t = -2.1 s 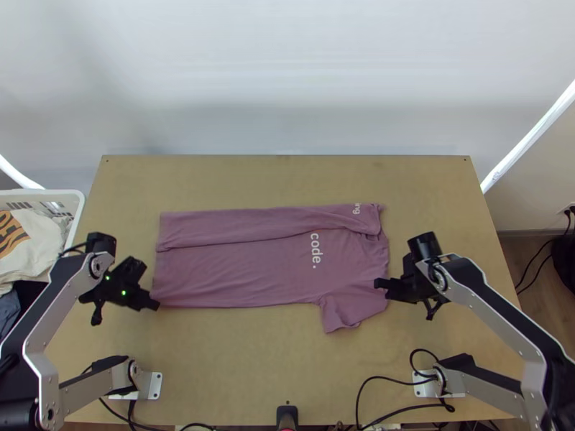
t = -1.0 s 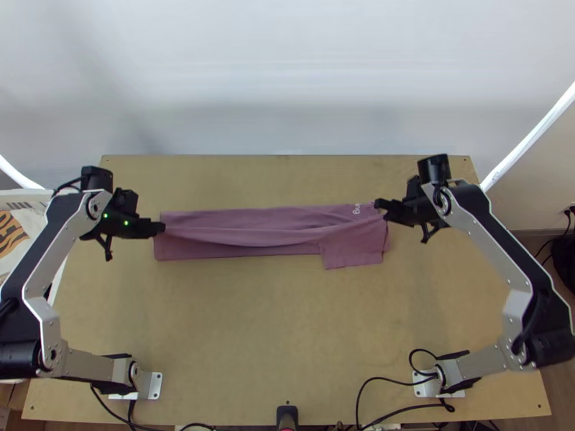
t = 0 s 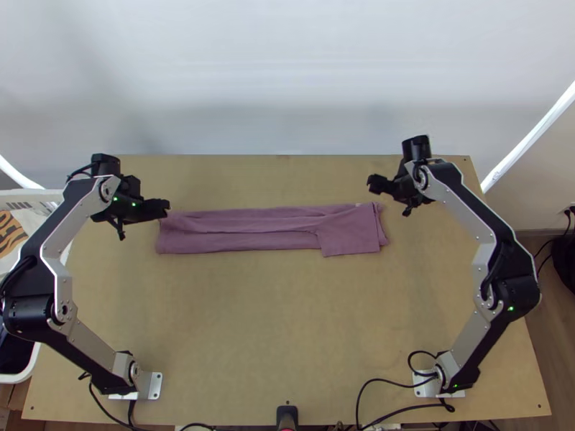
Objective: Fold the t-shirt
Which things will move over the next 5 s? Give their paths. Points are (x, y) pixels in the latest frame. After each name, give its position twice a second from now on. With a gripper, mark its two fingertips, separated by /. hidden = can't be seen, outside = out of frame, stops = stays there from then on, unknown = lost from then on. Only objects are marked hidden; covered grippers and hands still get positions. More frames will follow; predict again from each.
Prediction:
mauve t-shirt: (274, 230) (274, 230) (274, 230) (265, 231) (243, 233) (260, 226) (276, 228) (284, 228) stops
robot's left gripper: (161, 214)/(161, 214) (149, 220)/(149, 220) (163, 230)/(163, 230) (196, 228)/(196, 228) (153, 233)/(153, 233) (196, 198)/(196, 198) (260, 198)/(260, 198) (303, 206)/(303, 206) (319, 192)/(319, 192) (250, 141)/(250, 141) (227, 144)/(227, 144)
robot's right gripper: (386, 190)/(386, 190) (398, 156)/(398, 156) (402, 144)/(402, 144) (403, 142)/(403, 142) (403, 143)/(403, 143) (401, 150)/(401, 150) (405, 156)/(405, 156) (403, 169)/(403, 169) (371, 194)/(371, 194) (339, 217)/(339, 217) (331, 220)/(331, 220)

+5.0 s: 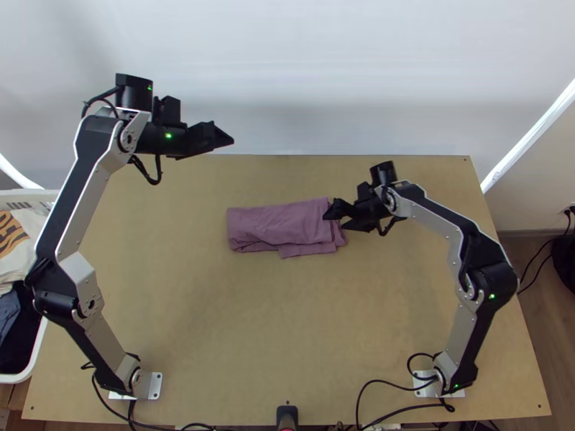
mauve t-shirt: (287, 227) (295, 217) (309, 202) (348, 173) (383, 168) (404, 178) (425, 189) (438, 195) stops
robot's left gripper: (227, 144)/(227, 144) (213, 140)/(213, 140) (212, 143)/(212, 143) (207, 143)/(207, 143) (205, 143)/(205, 143) (213, 146)/(213, 146) (216, 146)/(216, 146) (195, 139)/(195, 139) (53, 88)/(53, 88) (42, 195)/(42, 195) (88, 247)/(88, 247)
robot's right gripper: (331, 220)/(331, 220) (316, 218)/(316, 218) (345, 187)/(345, 187) (384, 153)/(384, 153) (428, 173)/(428, 173) (464, 193)/(464, 193) (469, 206)/(469, 206) (514, 188)/(514, 188) outside (525, 170)/(525, 170) (454, 228)/(454, 228)

